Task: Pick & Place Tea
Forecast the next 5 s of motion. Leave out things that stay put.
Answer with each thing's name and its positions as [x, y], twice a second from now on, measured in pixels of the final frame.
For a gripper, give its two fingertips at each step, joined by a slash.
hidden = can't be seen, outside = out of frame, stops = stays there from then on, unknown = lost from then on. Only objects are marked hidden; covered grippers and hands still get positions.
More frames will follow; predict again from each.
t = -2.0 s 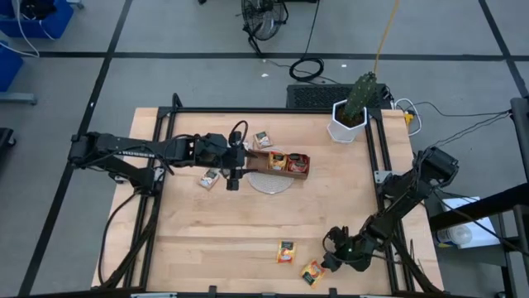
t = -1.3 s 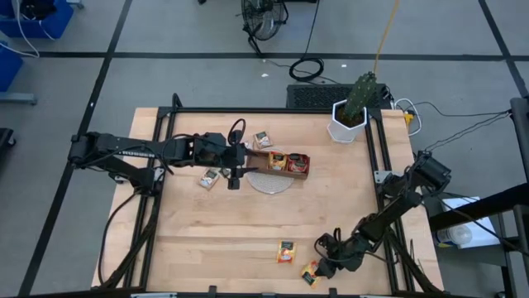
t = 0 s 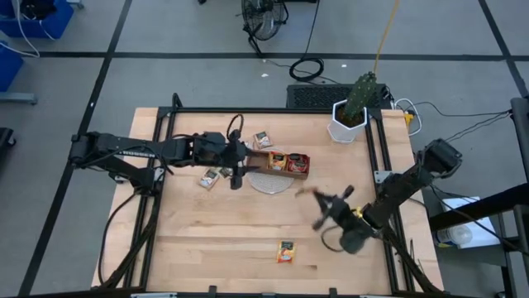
yellow tea packet: [306, 191] [296, 157] [283, 152] [280, 149] [279, 148] [278, 148] [278, 148] [278, 148] [270, 150] [271, 155] [274, 159]
robot's left gripper: [261, 154]/[261, 166] [280, 153]/[282, 164] [270, 138]/[275, 148] [269, 138]/[273, 149] [270, 139]/[274, 150] [268, 141]/[271, 152] [268, 141]/[272, 151] [271, 145]/[271, 148] [258, 149]/[258, 149] [263, 158]/[263, 158] [271, 161]/[271, 161]
robot's right gripper: [312, 193]/[312, 193] [302, 156]/[302, 156] [290, 151]/[290, 151] [286, 145]/[286, 145] [285, 146]/[285, 146] [285, 146]/[285, 146] [285, 146]/[285, 146] [285, 146]/[285, 146] [290, 146]/[290, 146] [307, 136]/[307, 136] [322, 142]/[322, 142]

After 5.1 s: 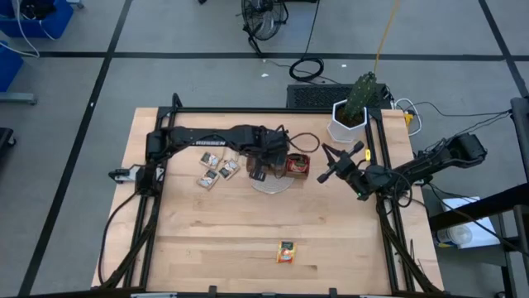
robot's left gripper: [270, 158]/[270, 158] [269, 160]/[269, 160] [272, 154]/[272, 154] [270, 143]/[270, 147] [274, 140]/[273, 148] [280, 161]/[280, 161] [278, 167]/[278, 167] [275, 168]/[275, 168] [275, 164]/[275, 164] [275, 160]/[274, 161] [276, 160]/[276, 162]

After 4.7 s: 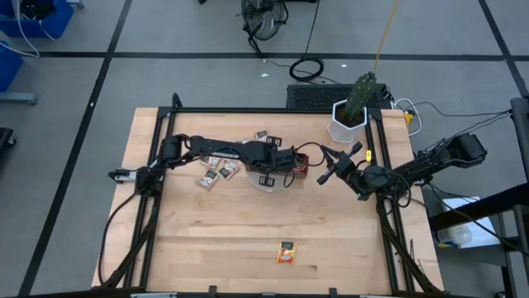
yellow tea packet: [286, 252] [286, 252] [286, 252] [286, 252] [286, 252] [286, 251] [286, 251] [285, 251] [282, 231] [279, 203] [272, 197]
robot's left gripper: [275, 158]/[275, 160] [275, 160]/[275, 162] [280, 181]/[279, 183] [260, 183]/[260, 186] [235, 167]/[235, 170] [231, 167]/[231, 169] [232, 169]/[232, 171] [232, 169]/[232, 172] [232, 169]/[232, 171] [240, 175]/[240, 177] [264, 187]/[264, 191]
robot's right gripper: [321, 144]/[321, 144] [321, 144]/[321, 144] [320, 145]/[320, 145] [306, 175]/[306, 175] [301, 238]/[298, 228] [300, 262]/[295, 252] [293, 262]/[289, 253] [289, 258]/[288, 254] [283, 239]/[283, 239] [282, 208]/[282, 208] [274, 201]/[274, 201]

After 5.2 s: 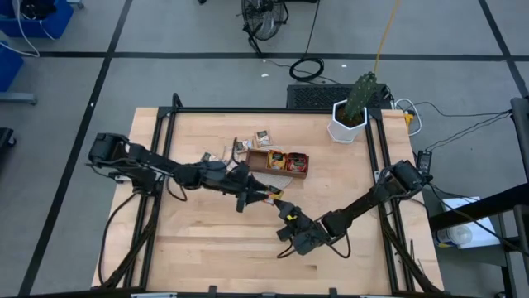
yellow tea packet: [272, 196] [271, 197] [269, 198] [269, 198] [268, 201] [268, 195] [270, 174] [274, 161] stops
robot's left gripper: [270, 189]/[270, 197] [268, 180]/[270, 188] [268, 185]/[270, 191] [269, 187]/[270, 191] [269, 192]/[269, 193] [270, 189]/[270, 189] [274, 168]/[274, 168] [278, 160]/[278, 160] [277, 161]/[277, 161] [277, 158]/[277, 158] [277, 152]/[277, 155]
robot's right gripper: [274, 199]/[274, 199] [274, 200]/[274, 200] [272, 201]/[272, 201] [271, 200]/[271, 200] [271, 200]/[271, 200] [273, 203]/[273, 203] [286, 200]/[286, 200] [303, 186]/[303, 186] [307, 181]/[307, 181] stops

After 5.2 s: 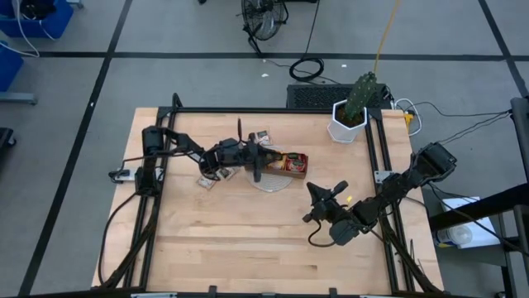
white tea packet: [243, 146] [243, 146] [243, 146] [243, 146] [243, 146] [244, 145] [245, 143] [246, 142] [251, 137] [259, 137] [258, 134]
robot's left gripper: [277, 152]/[278, 159] [268, 147]/[270, 157] [227, 140]/[230, 150] [227, 129]/[231, 138] [237, 138]/[240, 147] [237, 142]/[239, 153] [240, 142]/[242, 152] [236, 134]/[237, 142] [236, 119]/[242, 128] [245, 131]/[251, 143] [243, 136]/[249, 146]
robot's right gripper: [308, 182]/[308, 182] [308, 185]/[308, 185] [318, 187]/[318, 187] [328, 182]/[328, 182] [329, 192]/[329, 192] stops

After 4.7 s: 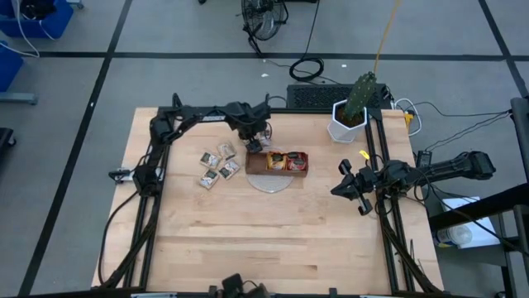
white tea packet: [260, 136] [256, 133] [253, 131] [253, 141] [257, 151] [257, 155] [256, 157] hidden hidden hidden hidden
robot's left gripper: [246, 135]/[252, 146] [239, 135]/[244, 145] [236, 134]/[239, 139] [233, 127]/[233, 128] [254, 162]/[254, 162] [250, 156]/[250, 156] [254, 162]/[256, 165] [253, 156]/[256, 166] [253, 157]/[257, 168] stops

